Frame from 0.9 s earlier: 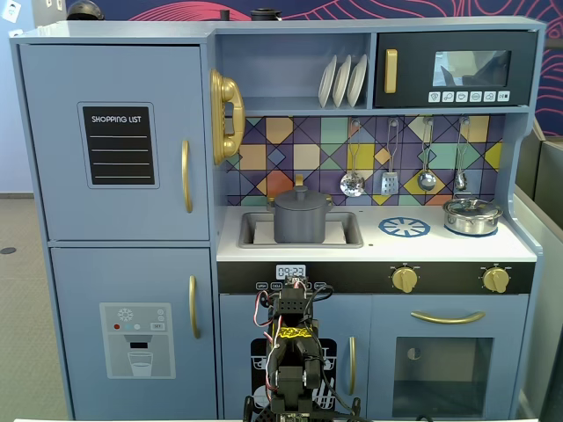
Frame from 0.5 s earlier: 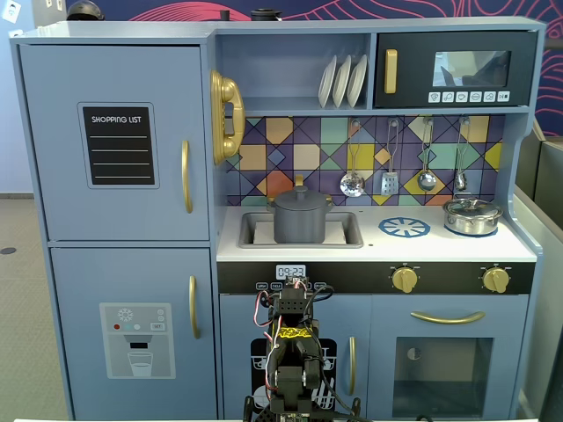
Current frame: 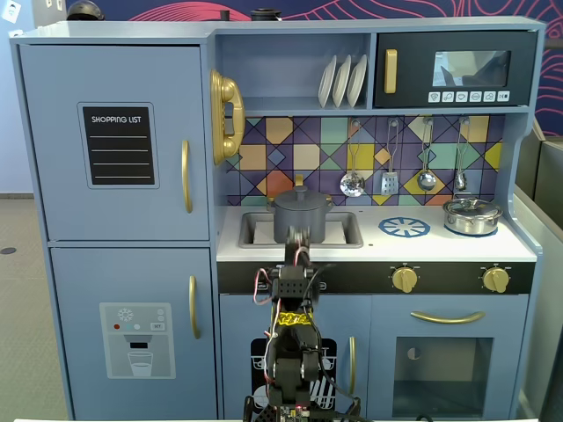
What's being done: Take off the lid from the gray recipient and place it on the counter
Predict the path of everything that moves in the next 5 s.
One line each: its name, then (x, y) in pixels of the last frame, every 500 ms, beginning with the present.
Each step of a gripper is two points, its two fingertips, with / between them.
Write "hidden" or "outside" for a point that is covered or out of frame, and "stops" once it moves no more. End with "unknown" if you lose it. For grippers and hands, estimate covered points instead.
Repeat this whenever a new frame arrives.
gray pot lid: (300, 199) (300, 199) (300, 199) (300, 199) (300, 199) (299, 197) (306, 193) (352, 201) (388, 215) (398, 231) (396, 235)
black robot gripper: (306, 229)/(292, 229) (311, 202)/(289, 202) (317, 193)/(295, 192) (315, 192)/(296, 191) (311, 190)/(296, 190) (304, 187)/(294, 187) (310, 184)/(301, 183) (357, 193)/(347, 191) (392, 207)/(383, 204) (403, 222)/(393, 219) (402, 227)/(392, 224)

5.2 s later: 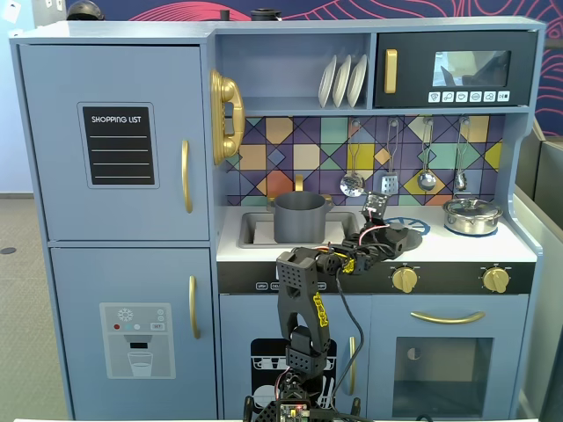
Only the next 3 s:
black robot gripper: (402, 229)/(391, 226) (409, 231)/(392, 226) (406, 237)/(385, 232) (360, 258)/(346, 255) (314, 280)/(307, 279) (302, 286)/(296, 286) (299, 288)/(294, 288)

